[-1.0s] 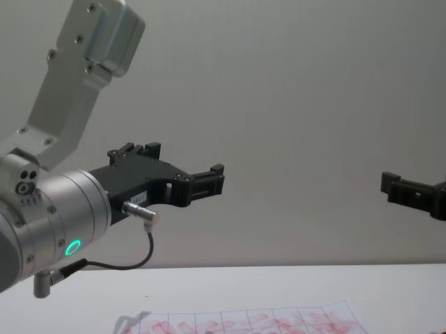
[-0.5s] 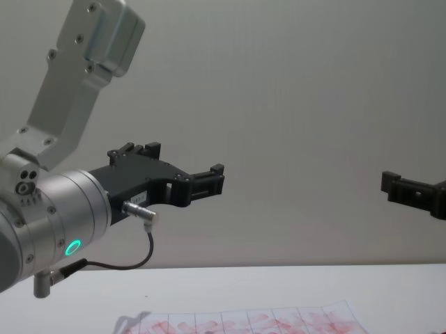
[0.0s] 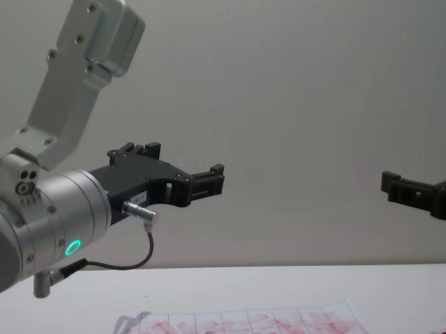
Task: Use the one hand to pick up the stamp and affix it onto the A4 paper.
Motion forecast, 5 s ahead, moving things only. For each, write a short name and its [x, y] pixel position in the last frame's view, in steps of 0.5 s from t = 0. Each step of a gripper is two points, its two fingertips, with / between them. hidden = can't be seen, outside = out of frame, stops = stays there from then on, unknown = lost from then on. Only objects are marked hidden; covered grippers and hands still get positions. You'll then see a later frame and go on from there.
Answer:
wooden stamp: hidden hidden hidden hidden hidden hidden hidden hidden hidden [412, 271] [352, 283]
right gripper: [386, 181]/[445, 163] [392, 186]/[445, 168] [413, 219]/[445, 199] outside outside outside outside outside outside [408, 269]/[427, 264] [350, 283]/[367, 277]

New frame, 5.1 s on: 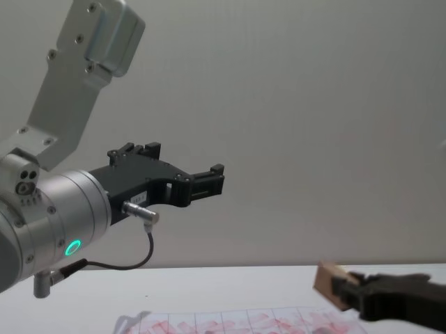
wooden stamp: [337, 286] [309, 332] [303, 332] [327, 309] [382, 292] [445, 287] hidden hidden hidden hidden [445, 319]
right gripper: [335, 286]/[353, 280] [305, 333]/[322, 328] [298, 333]/[315, 328] [323, 310]/[340, 303] outside outside outside outside outside outside outside

